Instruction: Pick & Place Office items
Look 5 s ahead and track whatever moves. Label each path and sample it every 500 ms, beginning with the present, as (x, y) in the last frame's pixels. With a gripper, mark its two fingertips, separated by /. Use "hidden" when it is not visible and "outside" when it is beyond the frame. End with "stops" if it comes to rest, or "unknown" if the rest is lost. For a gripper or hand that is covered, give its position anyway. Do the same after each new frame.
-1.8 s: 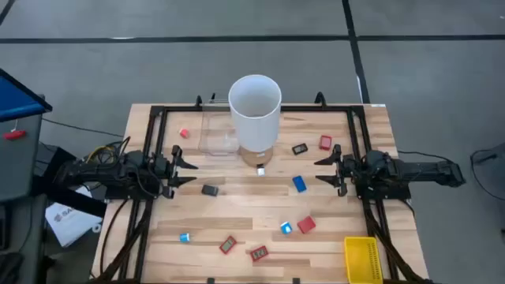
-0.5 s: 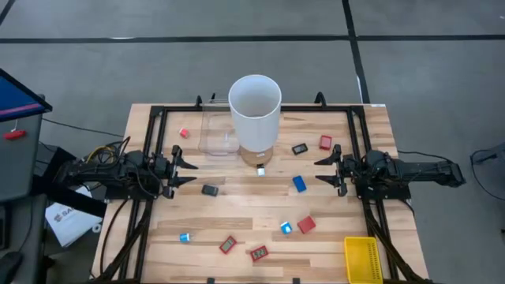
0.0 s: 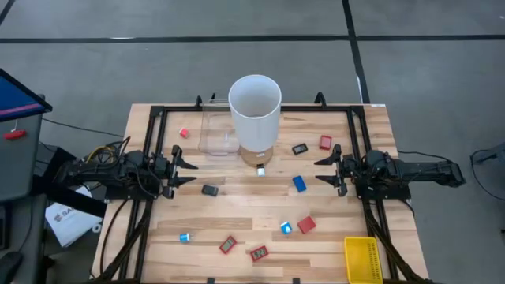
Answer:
robot's left gripper: (199, 169)/(197, 178) (198, 165)/(196, 173) (193, 155)/(192, 164) (195, 163)/(193, 173) (192, 127)/(197, 139) (190, 113)/(198, 124) (183, 110)/(192, 122) stops
robot's right gripper: (314, 176)/(313, 164) (317, 170)/(316, 158) (322, 172)/(319, 160) (333, 182)/(327, 168) (327, 145)/(329, 132) (323, 106)/(336, 99) (335, 98)/(349, 96) (334, 115)/(347, 114) (325, 139)/(338, 140) (317, 139)/(329, 141) (320, 140)/(332, 141)

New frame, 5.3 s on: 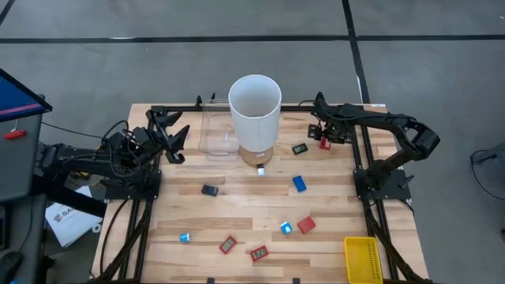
red rectangular stamp: (325, 143) (328, 144) (327, 142) (327, 148) (328, 154) (320, 174) (295, 203) (271, 234) (254, 248) (251, 251) (250, 251)
robot's left gripper: (183, 112)/(190, 125) (183, 112)/(190, 125) (183, 112)/(190, 125) (184, 113)/(191, 125) (182, 112)/(190, 125) (180, 115)/(187, 127) (206, 139)/(209, 155) (224, 197)/(220, 212) (234, 225)/(228, 238) (238, 236)/(231, 249) (246, 233)/(238, 247)
robot's right gripper: (320, 140)/(332, 141) (322, 143)/(334, 146) (320, 142)/(332, 143) (324, 142)/(333, 143) (325, 152)/(334, 152) (319, 176)/(328, 174) (289, 206)/(294, 204) (267, 238)/(269, 234) (251, 256)/(252, 250) stops

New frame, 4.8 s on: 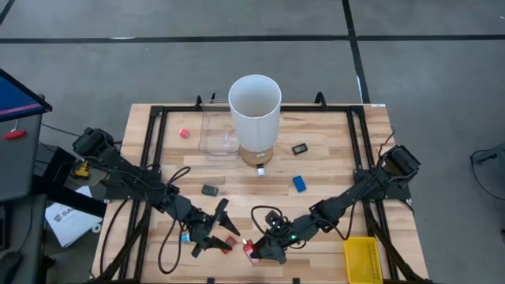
red rectangular stamp: (251, 252) (250, 249) (247, 246) (246, 245) (245, 244) (245, 243) stops
robot's left gripper: (240, 237)/(233, 250) (247, 235)/(239, 248) (248, 237)/(240, 250) (250, 234)/(241, 247) (249, 235)/(241, 247) (248, 237)/(242, 245) (248, 237)/(243, 245) (248, 237)/(243, 244) stops
robot's right gripper: (251, 256)/(251, 249) (249, 253)/(249, 246) (246, 248)/(247, 242) (245, 247)/(245, 240) (244, 244)/(244, 238) (244, 244)/(244, 237) (244, 245)/(243, 237) (244, 245)/(243, 235) (244, 246)/(243, 236) (246, 250)/(245, 240) (247, 253)/(247, 243)

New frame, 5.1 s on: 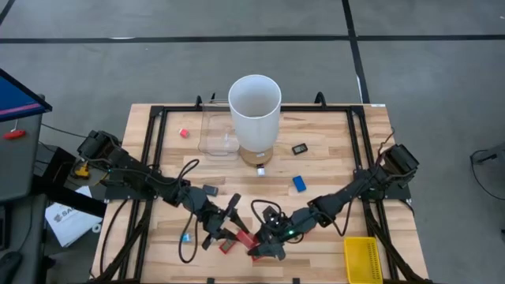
red rectangular stamp: (247, 240) (250, 232) (250, 218) (239, 191) (226, 162) (213, 133) (217, 126) (220, 127) (219, 128) (220, 130) (220, 133)
robot's left gripper: (250, 232)/(245, 240) (252, 227)/(247, 235) (254, 216)/(251, 224) (239, 187)/(237, 194) (216, 138)/(218, 145) (211, 121)/(216, 125) (216, 120)/(220, 124) (222, 122)/(225, 126) (222, 123)/(225, 128) (221, 127)/(225, 131) (221, 131)/(223, 136)
robot's right gripper: (248, 254)/(247, 244) (250, 258)/(250, 249) (254, 264)/(254, 254) (255, 266)/(255, 256) stops

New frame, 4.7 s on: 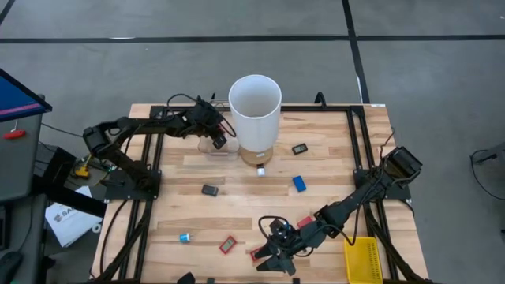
robot's left gripper: (222, 128)/(225, 132) (220, 132)/(223, 137) (221, 133)/(224, 138) (222, 132)/(225, 137) (223, 125)/(225, 130) (196, 133)/(200, 139) (181, 129)/(187, 134) (179, 118)/(186, 118) (177, 121)/(182, 118) (188, 126)/(191, 123) (192, 107)/(194, 103)
robot's right gripper: (257, 269)/(255, 258) (257, 270)/(255, 258) (257, 270)/(256, 258) (257, 270)/(256, 258) (257, 270)/(256, 258) (257, 269)/(255, 257) (257, 270)/(256, 257) (260, 275)/(257, 261) (265, 281)/(261, 267) stops

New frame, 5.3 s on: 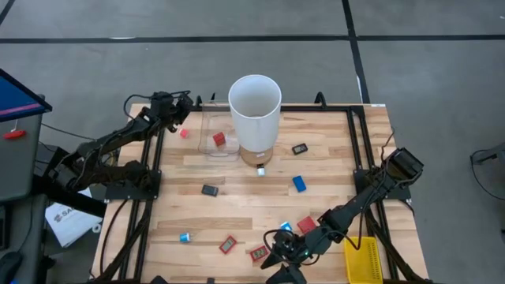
robot's left gripper: (190, 109)/(193, 106) (184, 127)/(186, 122) (181, 126)/(183, 122) (188, 113)/(191, 110) (189, 115)/(191, 111) (184, 127)/(186, 123) (182, 133)/(184, 129) (185, 142)/(188, 137) (199, 151)/(204, 147) (191, 132)/(197, 133) (182, 115)/(189, 117)

